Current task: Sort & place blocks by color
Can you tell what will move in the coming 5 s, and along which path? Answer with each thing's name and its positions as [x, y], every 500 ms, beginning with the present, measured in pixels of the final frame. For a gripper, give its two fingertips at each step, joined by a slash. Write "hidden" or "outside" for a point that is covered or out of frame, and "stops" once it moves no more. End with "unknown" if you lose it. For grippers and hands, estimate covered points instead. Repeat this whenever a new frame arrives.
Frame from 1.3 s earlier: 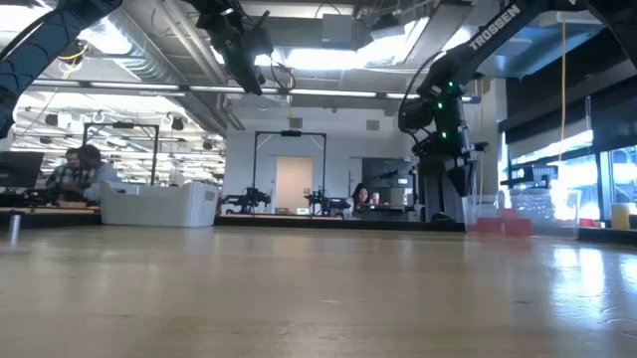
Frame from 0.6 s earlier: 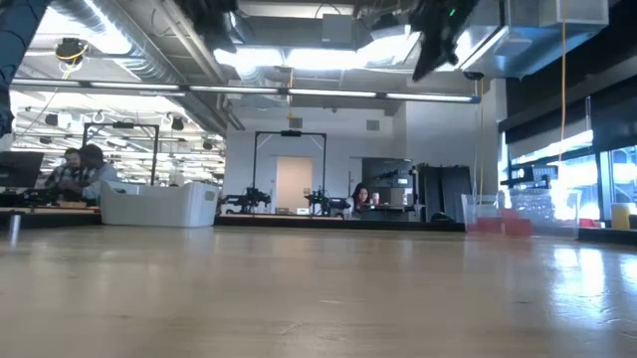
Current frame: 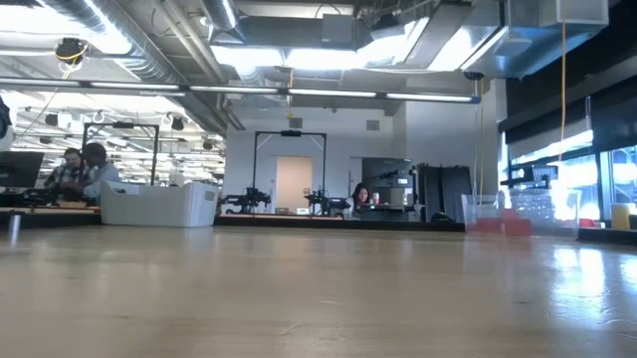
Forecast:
robot's left gripper: outside outside outside outside outside outside [151, 1]/[151, 1] [166, 55]/[166, 55] [178, 90]/[178, 90] [181, 129]/[181, 129] [179, 130]/[179, 130]
robot's right gripper: outside outside outside outside outside outside [534, 11]/[534, 11] [501, 62]/[501, 62] [495, 93]/[495, 93] [496, 102]/[496, 102] [493, 123]/[493, 123]

